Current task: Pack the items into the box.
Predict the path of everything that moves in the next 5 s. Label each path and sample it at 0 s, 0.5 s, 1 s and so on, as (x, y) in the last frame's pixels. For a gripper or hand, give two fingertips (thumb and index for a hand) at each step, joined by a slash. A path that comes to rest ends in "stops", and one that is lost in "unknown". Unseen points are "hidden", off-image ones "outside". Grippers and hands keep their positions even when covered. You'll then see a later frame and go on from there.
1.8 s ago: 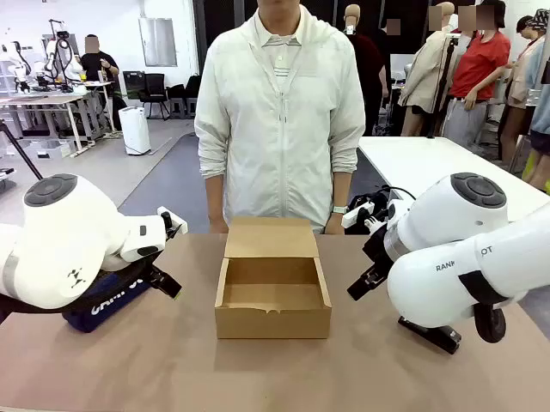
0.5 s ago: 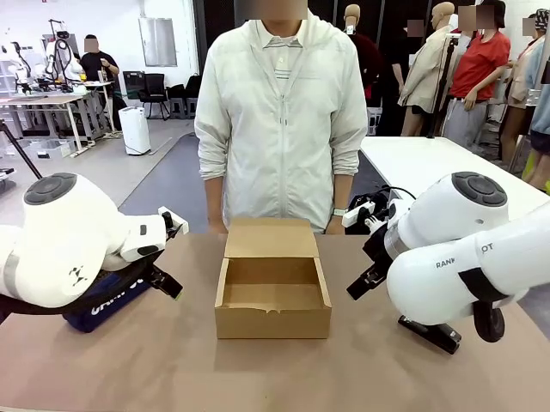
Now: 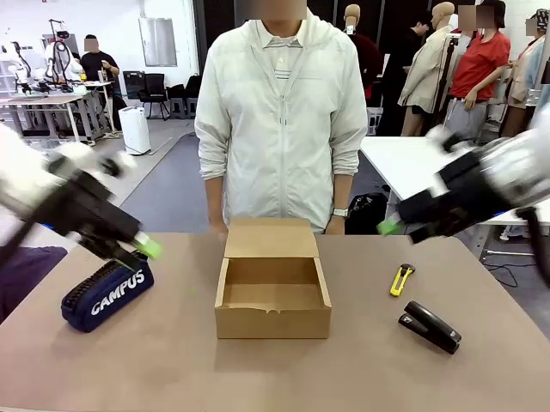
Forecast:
hand on the left: (228, 237)/(223, 248) (231, 223)/(225, 227) (190, 222)/(161, 234) (180, 227)/(146, 241) (179, 230)/(145, 244) (186, 229)/(159, 243) (211, 226)/(198, 236) (230, 230)/(225, 237) (229, 238)/(223, 249) stops
hand on the right: (325, 242)/(328, 254) (324, 241)/(328, 253) (318, 239)/(322, 251) (314, 235)/(319, 247) (313, 236)/(319, 247) (314, 239)/(319, 251) (322, 242)/(326, 254) stops
robot's left gripper: (167, 266)/(148, 272) (3, 213)/(13, 253) outside outside (35, 217)/(22, 251) (113, 254)/(79, 261) (114, 253)/(80, 260) (121, 252)/(103, 239) (121, 254)/(104, 239) (119, 275)/(100, 262) (124, 302)/(105, 291)
robot's right gripper: (402, 246)/(373, 240) outside outside outside stops

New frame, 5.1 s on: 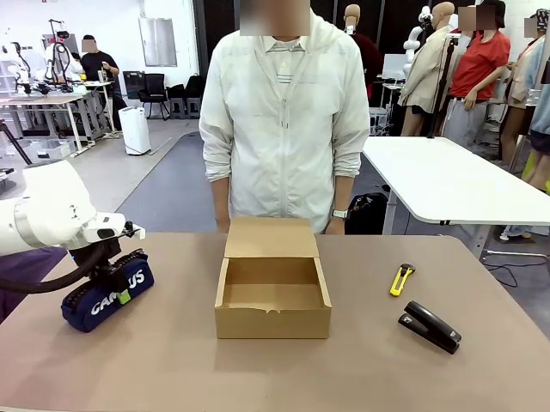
navy CAMPUS pencil case: (108, 291) (109, 290) (97, 274) (70, 248) (54, 234) (114, 238) (210, 233) (267, 245) (283, 274) (287, 294) (287, 297)
brown cardboard box: (272, 282) (272, 282) (272, 282) (272, 282) (272, 282) (272, 282) (272, 282) (272, 282) (276, 280) (284, 291) (284, 292)
robot's left gripper: (124, 302)/(105, 291) (121, 298)/(110, 292) (113, 288)/(112, 287) (77, 244)/(75, 243) (65, 239)/(64, 238) (104, 244)/(102, 243) (224, 227)/(223, 225) (273, 246)/(273, 244) (287, 284)/(287, 282) (290, 299)/(290, 297) (290, 302)/(290, 300)

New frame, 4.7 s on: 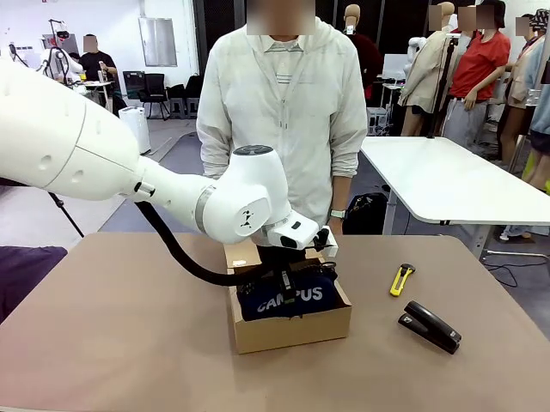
hand on the right: (324, 243)/(327, 255) (324, 243)/(327, 255) (323, 244)/(327, 256) (323, 244)/(327, 256) (327, 246)/(330, 258) (329, 248)/(332, 260) (328, 248)/(332, 260) (327, 248)/(330, 260) (326, 247)/(329, 259) (321, 239)/(327, 251) (337, 232)/(350, 246)
robot's left gripper: (291, 301)/(290, 299) (289, 305)/(288, 301) (284, 313)/(280, 296) (274, 308)/(270, 281) (275, 250)/(258, 232) (274, 246)/(257, 228) (274, 244)/(257, 228) (253, 229)/(232, 229) (88, 181)/(79, 216) (49, 181)/(52, 223) (51, 182)/(51, 223)

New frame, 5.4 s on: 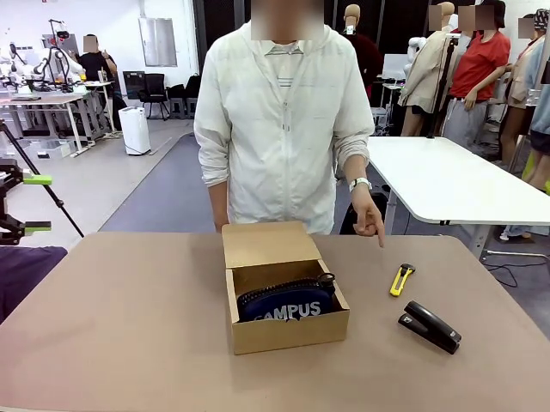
hand on the left: (229, 244)/(224, 255) (219, 239)/(214, 250) (216, 240)/(211, 251) (212, 240)/(207, 251) (218, 241)/(213, 252) (223, 242)/(218, 253) (224, 242)/(219, 253) stops
hand on the right: (362, 230)/(382, 246) (364, 237)/(390, 253) (367, 239)/(394, 255) (362, 232)/(386, 247) (349, 231)/(365, 241) (338, 232)/(346, 239) (333, 238)/(339, 250) (329, 241)/(334, 253) (331, 241)/(336, 253) stops
robot's right gripper: outside outside (504, 214)/(495, 182) (449, 233)/(420, 227) (417, 253)/(390, 253) (433, 258)/(400, 260) (423, 270)/(388, 270) (416, 272)/(382, 270) (424, 278)/(389, 272) (418, 281)/(385, 268) (414, 282)/(381, 270)

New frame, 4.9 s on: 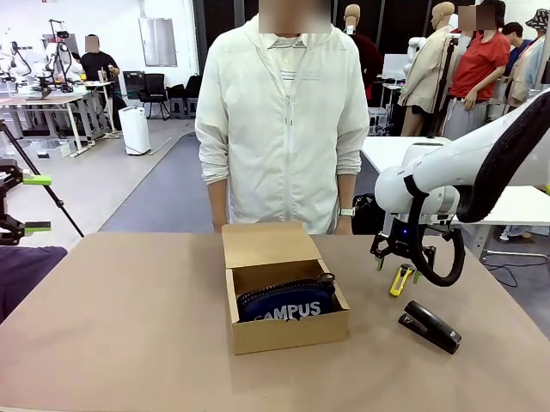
yellow utility knife: (401, 280) (401, 280) (401, 280) (401, 280) (400, 281) (410, 269) (426, 249) (387, 236) (333, 225) (295, 234) (272, 243)
robot's right gripper: (414, 279)/(381, 267) (415, 286)/(383, 274) (415, 284)/(385, 272) (407, 283)/(392, 278) (405, 284)/(395, 281) (410, 276)/(400, 274) (431, 248)/(419, 246) (427, 249)/(415, 247) (346, 225)/(337, 227) (271, 237)/(268, 244) (276, 244)/(277, 250)

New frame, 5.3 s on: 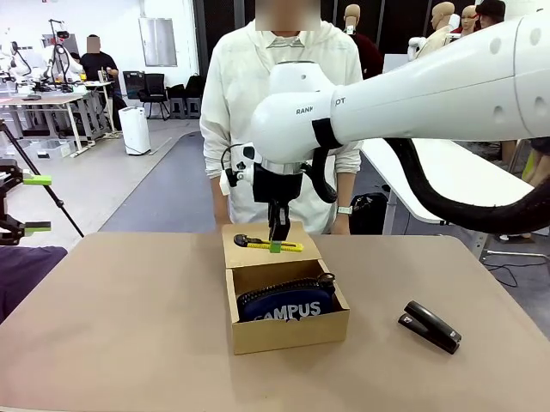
yellow utility knife: (268, 244) (282, 262) hidden hidden hidden hidden hidden hidden hidden hidden hidden
hand on the left: (229, 239)/(224, 250) (232, 238)/(227, 249) (234, 237)/(229, 248) (237, 237)/(232, 248) (239, 236)/(234, 248) (238, 233)/(233, 245) (232, 231)/(227, 244) (228, 232)/(221, 244) (221, 154)/(212, 162) (218, 43)/(208, 44) (272, 251)/(265, 266)
hand on the right: (331, 239)/(335, 251) (333, 239)/(337, 251) (334, 240)/(338, 252) (334, 240)/(338, 252) (333, 240)/(338, 252) (331, 240)/(335, 252) (325, 240)/(329, 252) (318, 237)/(324, 250) (318, 155)/(327, 164) (320, 43)/(330, 44) (284, 246)/(302, 262)
robot's right gripper: (273, 244)/(273, 251) (286, 260)/(288, 266) (283, 262)/(286, 270) (282, 255)/(288, 273) (282, 249)/(284, 269) (361, 251)/(352, 249) (475, 285)/(472, 263) (492, 282)/(488, 256) stops

